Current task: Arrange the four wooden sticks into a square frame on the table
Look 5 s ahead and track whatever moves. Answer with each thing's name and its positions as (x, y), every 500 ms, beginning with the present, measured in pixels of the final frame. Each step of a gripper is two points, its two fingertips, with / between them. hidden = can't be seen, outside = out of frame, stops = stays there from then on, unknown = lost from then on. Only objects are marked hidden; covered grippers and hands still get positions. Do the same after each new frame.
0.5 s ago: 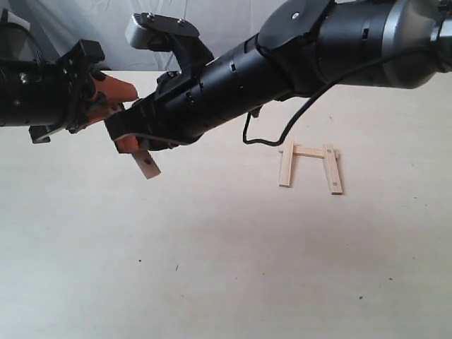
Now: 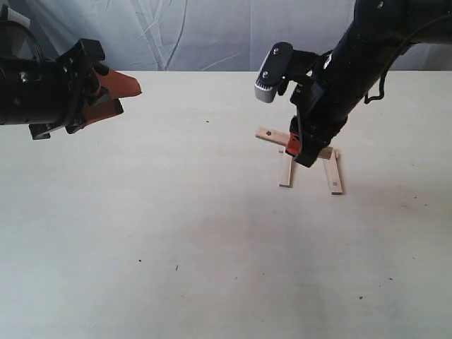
wooden stick with two dots: (294, 143) (303, 156) (312, 170) (312, 173) (311, 178) stops
robot's left gripper: (126, 107)/(142, 87) (126, 106)/(143, 86) (126, 105)/(143, 86) (126, 105)/(143, 86) (127, 103)/(143, 83) (127, 103)/(143, 83) (84, 128)/(84, 128) outside outside stops
robot's right gripper: (283, 155)/(288, 144) (299, 178)/(299, 166) (307, 184)/(307, 172) (310, 182)/(312, 172) (307, 189)/(309, 178) (306, 166)/(315, 148) (375, 146)/(376, 145) (448, 141)/(449, 140) outside outside outside

